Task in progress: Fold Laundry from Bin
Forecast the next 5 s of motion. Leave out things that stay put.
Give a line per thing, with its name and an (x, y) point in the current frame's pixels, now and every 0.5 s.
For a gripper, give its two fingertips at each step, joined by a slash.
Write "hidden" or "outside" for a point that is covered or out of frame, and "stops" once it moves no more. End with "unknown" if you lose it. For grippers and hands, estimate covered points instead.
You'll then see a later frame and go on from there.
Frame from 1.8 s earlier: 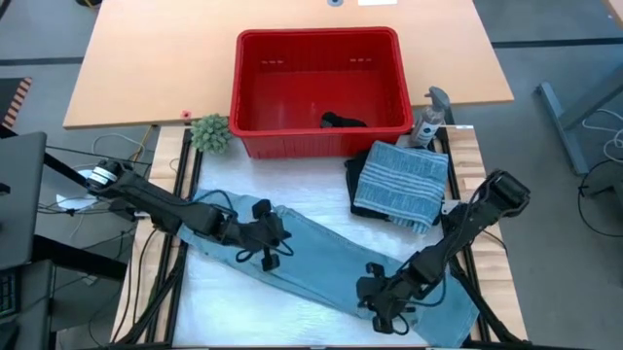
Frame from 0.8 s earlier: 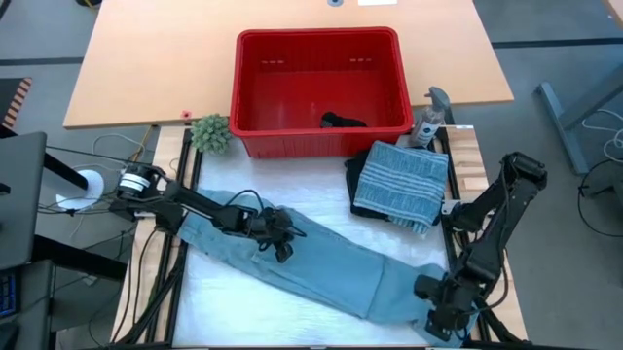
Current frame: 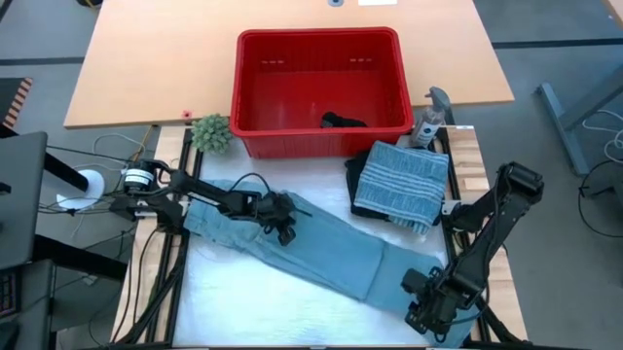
light blue jeans: (324, 258) (323, 253) (318, 257) (315, 260) (315, 260) (313, 258) (302, 251) (291, 244) (278, 238) stops
robot's left gripper: (287, 223)/(287, 223) (286, 219)/(286, 219) (246, 209)/(246, 209) (243, 207)/(243, 207) (242, 208)/(242, 208) (242, 208)/(242, 208) (247, 209)/(247, 209) (252, 205)/(252, 205) stops
robot's right gripper: (412, 314)/(419, 301) (423, 295)/(430, 282) (423, 288)/(430, 274) (406, 324)/(406, 308) (410, 343)/(411, 327) (410, 331)/(412, 322) (408, 307)/(408, 306) (368, 267)/(368, 266) (330, 248)/(330, 247) (306, 257)/(306, 255) (310, 264)/(306, 246)

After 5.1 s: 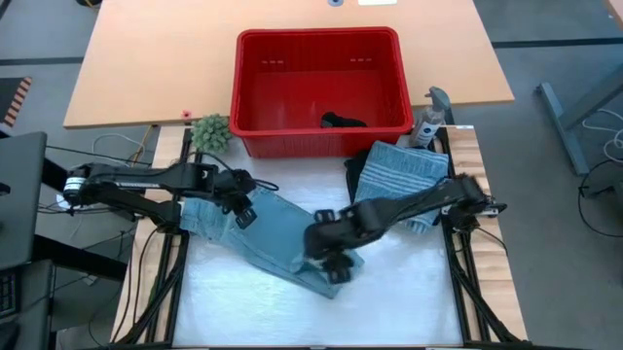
robot's left gripper: (253, 204)/(253, 204) (289, 241)/(288, 245) (327, 260)/(319, 276) (343, 272)/(335, 286) (340, 268)/(340, 269) (329, 246)/(329, 247) (305, 230)/(305, 230) (282, 228)/(282, 228) (279, 236)/(279, 236) (277, 230)/(277, 230) (250, 219)/(250, 219)
robot's right gripper: (320, 267)/(315, 248) (385, 259)/(382, 238) (415, 251)/(412, 228) (424, 266)/(420, 244) (429, 274)/(425, 251) (424, 271)/(421, 247) (414, 277)/(414, 253) (370, 249)/(379, 229) (340, 256)/(347, 236) (327, 268)/(330, 250) (327, 268)/(329, 250)

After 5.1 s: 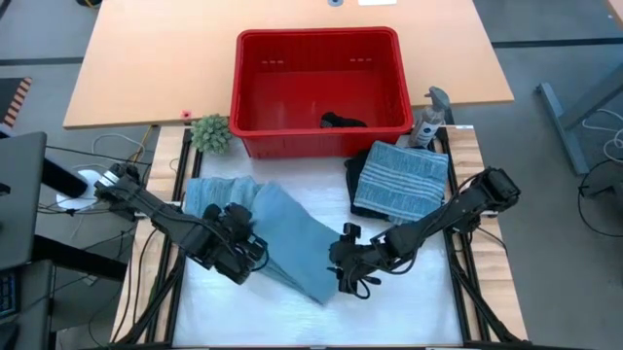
light blue jeans: (269, 235) (268, 235) (268, 235) (268, 235) (268, 235) (268, 235) (269, 231) (271, 227) (271, 227) (291, 234) (328, 250)
robot's left gripper: (253, 222)/(253, 222) (243, 233)/(243, 233) (244, 235)/(245, 236) (232, 223)/(238, 229) (276, 242)/(276, 242) (267, 230)/(267, 230) (269, 223)/(269, 223) (268, 223)/(268, 223) (269, 223)/(269, 223) (291, 225)/(291, 225) (289, 219)/(289, 219)
robot's right gripper: (327, 269)/(329, 251) (326, 280)/(327, 262) (328, 286)/(328, 269) (331, 284)/(332, 268) (329, 283)/(331, 267) (323, 279)/(322, 262) (352, 285)/(340, 270) (340, 279)/(329, 266) (334, 267)/(333, 265) (368, 287)/(368, 285) (411, 298)/(411, 297)

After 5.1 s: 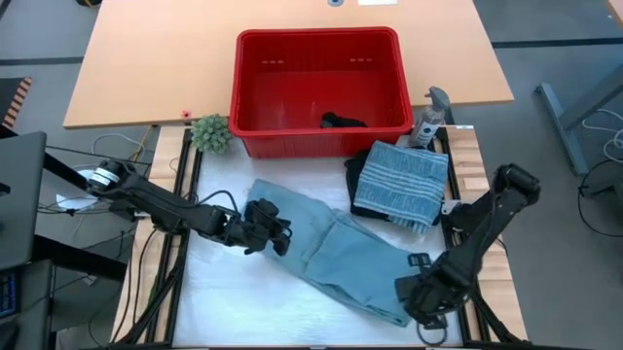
light blue jeans: (336, 254) (340, 255) (346, 258) (359, 263) (354, 258) (344, 254) (339, 250) (336, 248) (333, 248) (324, 245) (314, 242)
robot's left gripper: (291, 222)/(291, 222) (335, 237)/(335, 237) (352, 250)/(352, 250) (348, 244)/(348, 244) (356, 250)/(356, 250) (359, 256)/(359, 256) (365, 272)/(365, 272) (363, 280)/(363, 280) (357, 276)/(357, 276) (294, 236)/(294, 236) (281, 244)/(281, 244)
robot's right gripper: (418, 299)/(418, 298) (428, 296)/(427, 295) (434, 299)/(434, 298) (454, 306)/(453, 305) (436, 285)/(436, 284) (417, 267)/(417, 265) (411, 260)/(410, 258) (391, 239)/(391, 238) (385, 243)/(384, 242) (372, 243)/(372, 242) (346, 238)/(345, 236)

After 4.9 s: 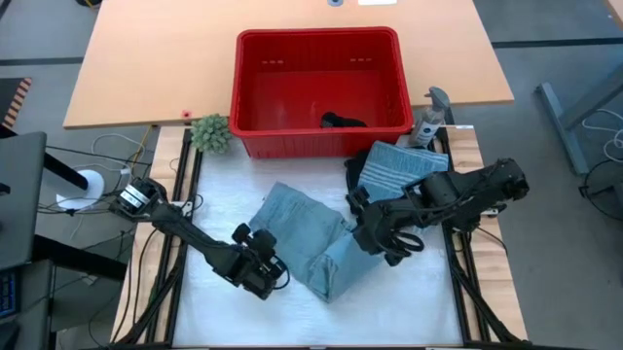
robot's left gripper: (276, 241)/(276, 241) (283, 245)/(283, 245) (296, 255)/(296, 255) (297, 263)/(297, 263) (282, 291)/(282, 291) (272, 297)/(272, 297) (272, 295)/(272, 295) (273, 295)/(273, 295) (280, 280)/(280, 280) (291, 200)/(291, 200) (282, 212)/(282, 212)
robot's right gripper: (352, 236)/(351, 235) (333, 240)/(332, 239) (316, 221)/(315, 220) (302, 215)/(302, 214) (296, 209)/(295, 208) (282, 218)/(281, 217) (274, 208)/(273, 207) (270, 207)/(266, 203) (279, 203)/(272, 193) (379, 202)/(370, 192) (366, 224)/(366, 220)

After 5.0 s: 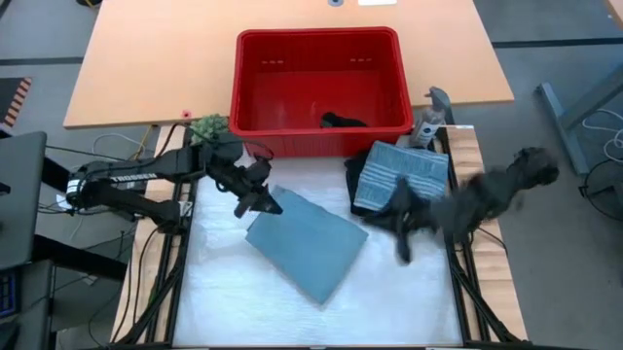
robot's left gripper: (282, 212)/(282, 212) (275, 229)/(275, 229) (284, 227)/(284, 227) (288, 237)/(288, 237) (281, 239)/(281, 239) (286, 231)/(286, 231) (286, 230)/(286, 230) (285, 230)/(285, 230) (284, 229)/(284, 229) (285, 232)/(285, 232) (285, 234)/(285, 234)
robot's right gripper: (366, 224)/(366, 220) (320, 257)/(321, 257) (329, 249)/(329, 249) (325, 243)/(325, 243) (325, 252)/(325, 252) (323, 242)/(323, 242) (304, 277)/(304, 277) (309, 290)/(309, 290) (322, 253)/(322, 253) (348, 226)/(348, 226) (339, 227)/(339, 227)

